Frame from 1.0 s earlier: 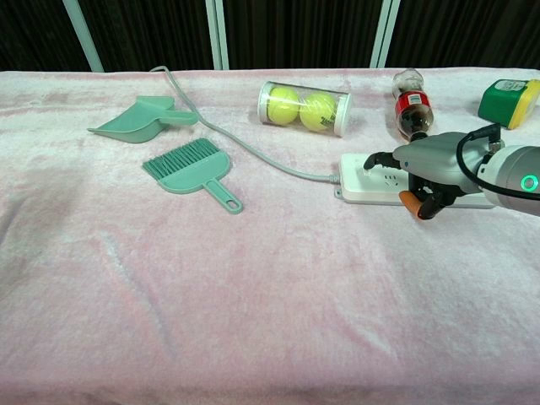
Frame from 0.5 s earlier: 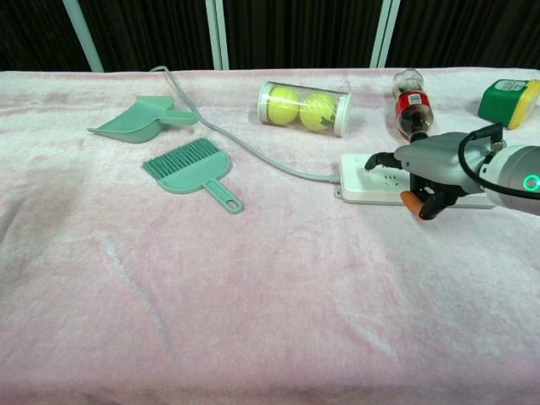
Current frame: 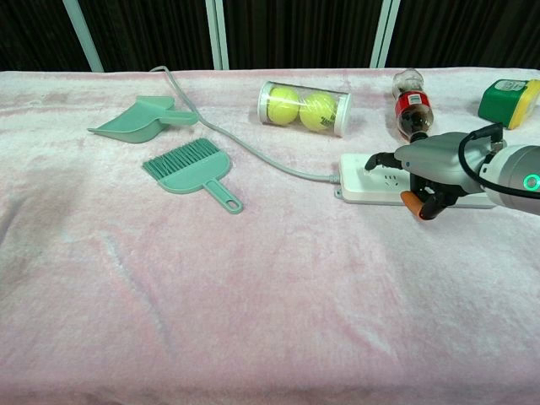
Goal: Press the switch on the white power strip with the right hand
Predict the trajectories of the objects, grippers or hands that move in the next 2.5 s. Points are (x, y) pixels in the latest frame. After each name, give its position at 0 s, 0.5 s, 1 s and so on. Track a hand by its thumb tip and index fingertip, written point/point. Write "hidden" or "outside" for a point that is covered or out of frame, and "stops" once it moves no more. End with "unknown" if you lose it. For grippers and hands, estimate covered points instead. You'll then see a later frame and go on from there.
five-fingered robot hand: (403, 194)/(368, 168) (402, 197)/(366, 172) (402, 195)/(367, 172) (419, 161)/(388, 120) (490, 101)/(472, 8) outside

